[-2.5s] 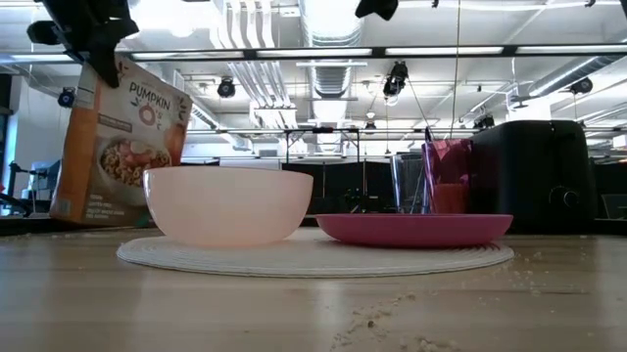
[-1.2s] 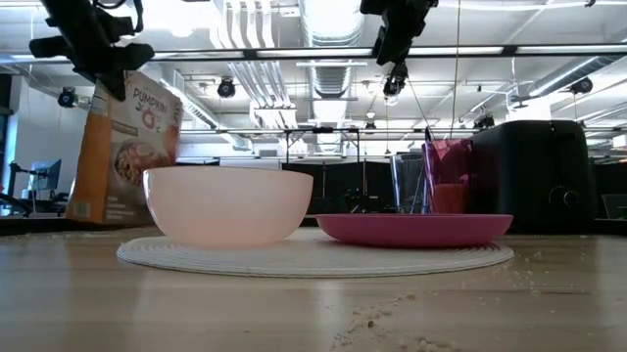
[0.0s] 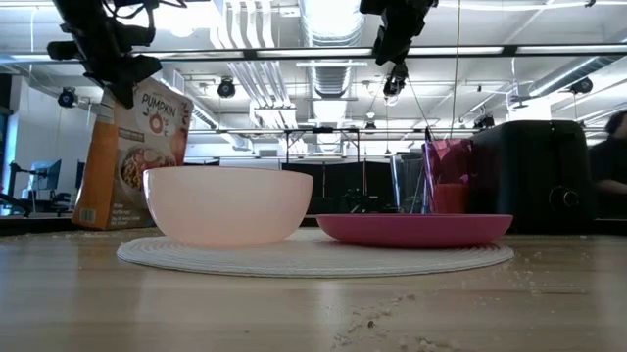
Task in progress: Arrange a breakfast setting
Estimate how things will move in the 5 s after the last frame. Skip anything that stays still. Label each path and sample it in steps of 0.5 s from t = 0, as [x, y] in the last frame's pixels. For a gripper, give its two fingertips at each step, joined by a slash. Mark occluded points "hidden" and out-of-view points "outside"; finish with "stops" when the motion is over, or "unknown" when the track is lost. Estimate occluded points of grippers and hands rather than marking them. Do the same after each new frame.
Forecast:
robot's left gripper: [128, 106]/[128, 106] [127, 103]/[127, 103] [119, 102]/[119, 102] [120, 101]/[120, 101] [113, 97]/[126, 98] [119, 59]/[133, 56] [141, 32]/[148, 25] [184, 24]/[185, 15] [192, 8]/[192, 0] [194, 11]/[194, 4] [197, 18]/[198, 14]
robot's right gripper: [377, 57]/[377, 57] [377, 57]/[377, 57] [377, 57]/[377, 57] [375, 56]/[375, 56] [374, 56]/[374, 56] [371, 55]/[370, 55] [370, 55]/[370, 55] [360, 50]/[360, 50] [340, 37]/[340, 37] [342, 62]/[342, 62] [364, 85]/[364, 85]

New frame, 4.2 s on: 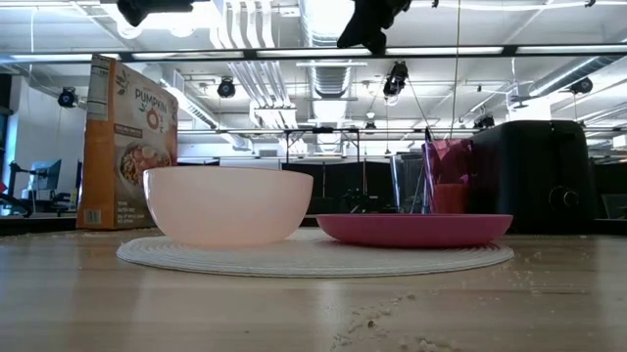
pink faceted tumbler: [449, 184] [449, 184] [449, 184] [449, 184] [449, 184] [449, 184] [449, 184] [452, 182] [424, 164] [371, 159] [363, 173]
robot's left gripper: [193, 11]/[194, 3] [196, 14]/[197, 8] [197, 16]/[199, 11] [194, 16]/[196, 11] [190, 12]/[191, 8] [188, 12]/[189, 8] [187, 13]/[189, 8] [185, 0]/outside outside stops
robot's right gripper: [341, 41]/[341, 41] [356, 78]/[356, 78] [378, 96]/[378, 96] [409, 110]/[417, 113] [423, 132]/[431, 133] [429, 148]/[436, 148] [434, 159]/[439, 160] [436, 157]/[436, 157] [413, 130]/[413, 130] [372, 119]/[372, 119] [367, 133]/[367, 133]

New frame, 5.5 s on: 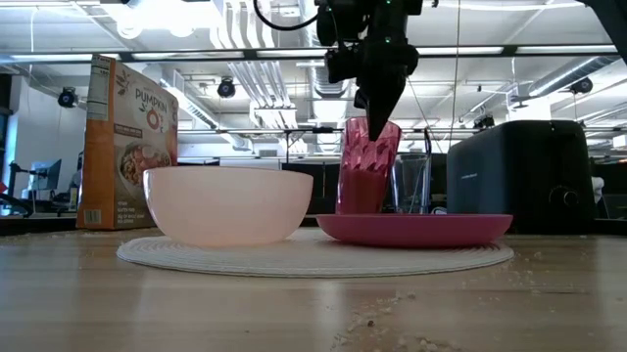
clear glass with utensil: [410, 189] [410, 189] [410, 189] [410, 189] [410, 189] [411, 189] [413, 189] [402, 187] [373, 184] [345, 181] [326, 185]
robot's right gripper: [370, 131]/[370, 131] [369, 129]/[368, 132] [364, 86]/[364, 90] [390, 111]/[396, 114] [394, 148]/[401, 149] [397, 162]/[403, 160] [395, 165]/[400, 164] [398, 167]/[398, 167] [363, 151]/[363, 151] [338, 147]/[338, 147] [325, 153]/[325, 153]

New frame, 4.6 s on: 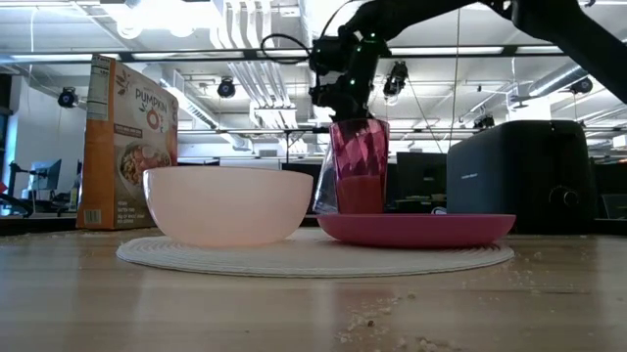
clear glass with utensil: [339, 180] [323, 187] [337, 184] [337, 184] [334, 186] stops
robot's right gripper: [336, 153]/[336, 153] [323, 151]/[323, 151] [333, 152]/[333, 152] [333, 153]/[333, 153] [334, 154]/[336, 154] [328, 152]/[330, 152] [321, 156]/[322, 157] [320, 164]/[321, 164] [327, 150]/[328, 150] [331, 128]/[332, 128] [356, 96]/[357, 97]

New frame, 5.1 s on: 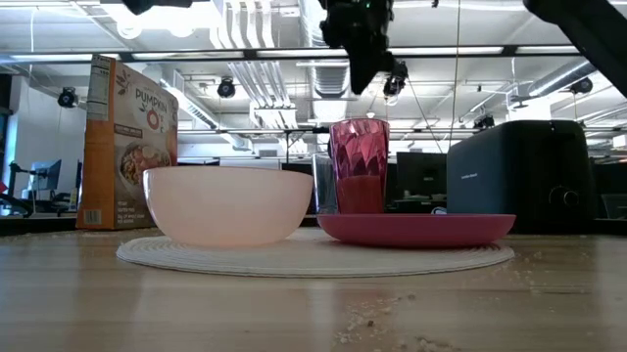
robot's left gripper: [191, 7]/[190, 0] [202, 21]/[201, 14] [210, 34]/[208, 27] [205, 55]/[204, 49] [219, 50]/[219, 43] [222, 52]/[222, 45] [224, 49]/[224, 42] [224, 48]/[225, 41] [217, 67]/[219, 58] [195, 129]/[200, 124] [109, 142]/[117, 141]
robot's right gripper: [355, 86]/[356, 88] [352, 58]/[353, 61] [360, 75]/[361, 77] [369, 80]/[370, 82] [398, 79]/[398, 81] [439, 66]/[439, 69] [466, 74]/[465, 77] [469, 77]/[468, 80] stops

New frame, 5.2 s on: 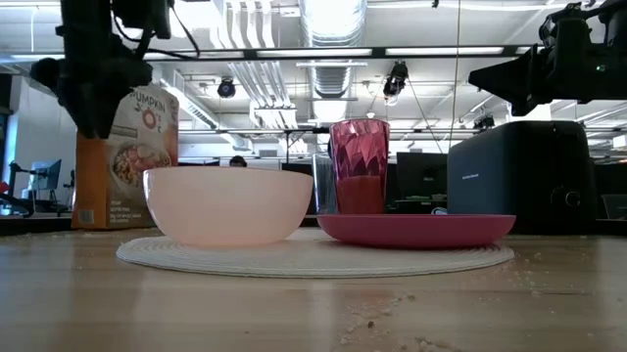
robot's left gripper: [89, 137]/[102, 137] [64, 123]/[92, 123] [74, 115]/[106, 118] [63, 117]/[102, 125] [85, 136]/[123, 143] [87, 125]/[122, 130] [73, 133]/[114, 136] [85, 132]/[124, 137] [96, 124]/[134, 126] [99, 128]/[128, 128] [121, 118]/[122, 118]

